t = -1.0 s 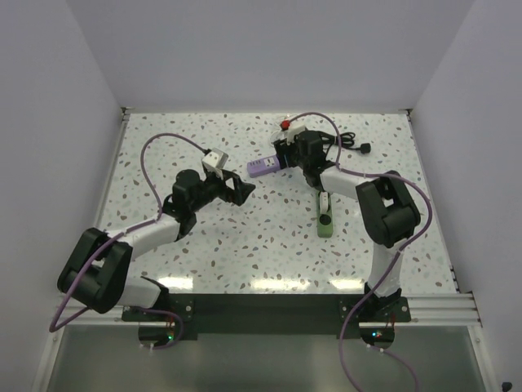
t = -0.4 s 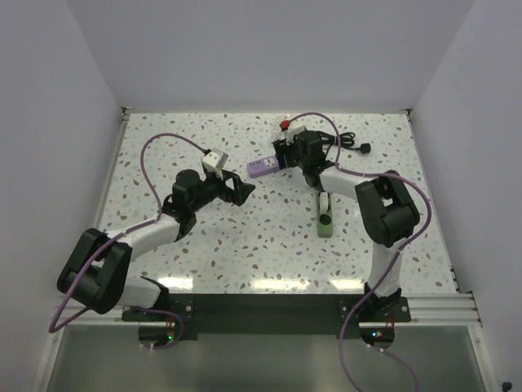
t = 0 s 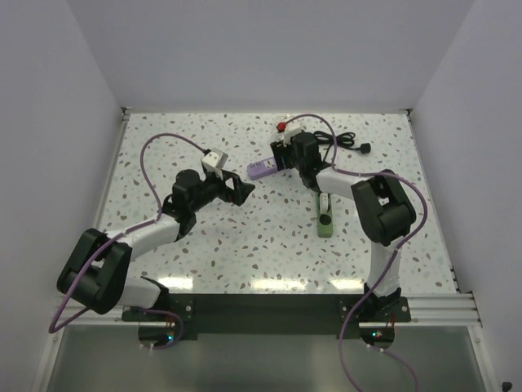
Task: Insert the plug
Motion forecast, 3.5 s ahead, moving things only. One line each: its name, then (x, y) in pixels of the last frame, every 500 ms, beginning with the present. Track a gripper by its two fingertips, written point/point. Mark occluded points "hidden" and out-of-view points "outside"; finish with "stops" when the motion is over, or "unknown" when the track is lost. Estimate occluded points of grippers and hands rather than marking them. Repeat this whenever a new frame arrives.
robot's left gripper: (233, 174)/(254, 185) (233, 174)/(253, 185) (230, 169)/(251, 181) (225, 167)/(247, 178) (222, 166)/(245, 176) (215, 168)/(239, 176) (199, 166)/(226, 169) (193, 167)/(221, 168)
robot's right gripper: (276, 156)/(292, 148) (275, 157)/(291, 149) (274, 156)/(291, 148) (273, 155)/(289, 148) (273, 155)/(290, 148) (271, 151)/(295, 141) (308, 162)/(337, 158) (344, 166)/(374, 172)

